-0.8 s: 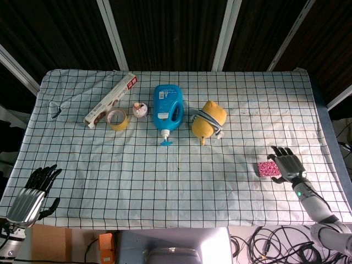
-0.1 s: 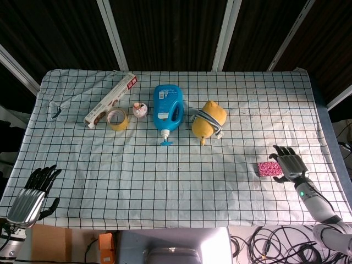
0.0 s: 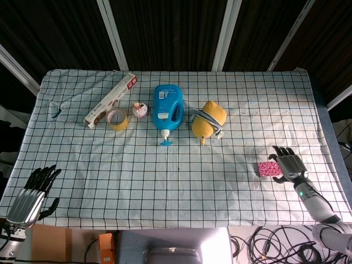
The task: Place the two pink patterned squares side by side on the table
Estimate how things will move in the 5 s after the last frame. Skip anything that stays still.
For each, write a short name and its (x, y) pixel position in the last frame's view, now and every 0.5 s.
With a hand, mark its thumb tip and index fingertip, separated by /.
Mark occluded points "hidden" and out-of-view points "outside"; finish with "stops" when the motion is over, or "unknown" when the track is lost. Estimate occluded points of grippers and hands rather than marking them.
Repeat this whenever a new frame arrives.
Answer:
pink patterned card stack: (269, 169) (270, 169) (270, 169) (265, 168) (243, 166) (225, 171) stops
pink patterned card stack: hidden hidden hidden hidden hidden (269, 169) (269, 169) (269, 169) (269, 170) (269, 170) (257, 175)
right robot hand: (273, 177)/(269, 158) (272, 177)/(269, 160) (270, 176)/(268, 161) (265, 175)/(263, 159) (245, 174)/(240, 158) (232, 178)/(226, 161) (253, 179)/(247, 156) (271, 180)/(266, 160) (270, 179)/(267, 162) (269, 178)/(267, 162) (259, 182)/(255, 166)

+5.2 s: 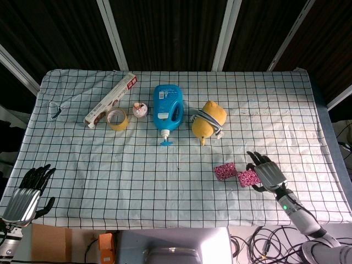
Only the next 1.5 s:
pink patterned card stack: (249, 178) (240, 187) stops
left robot hand: (54, 197)/(56, 169) (51, 197)/(53, 168) (50, 199)/(51, 169) (45, 201)/(45, 172)
right robot hand: (252, 185)/(247, 169) (243, 194)/(234, 174) (257, 194)/(249, 164) (299, 202)/(303, 169)

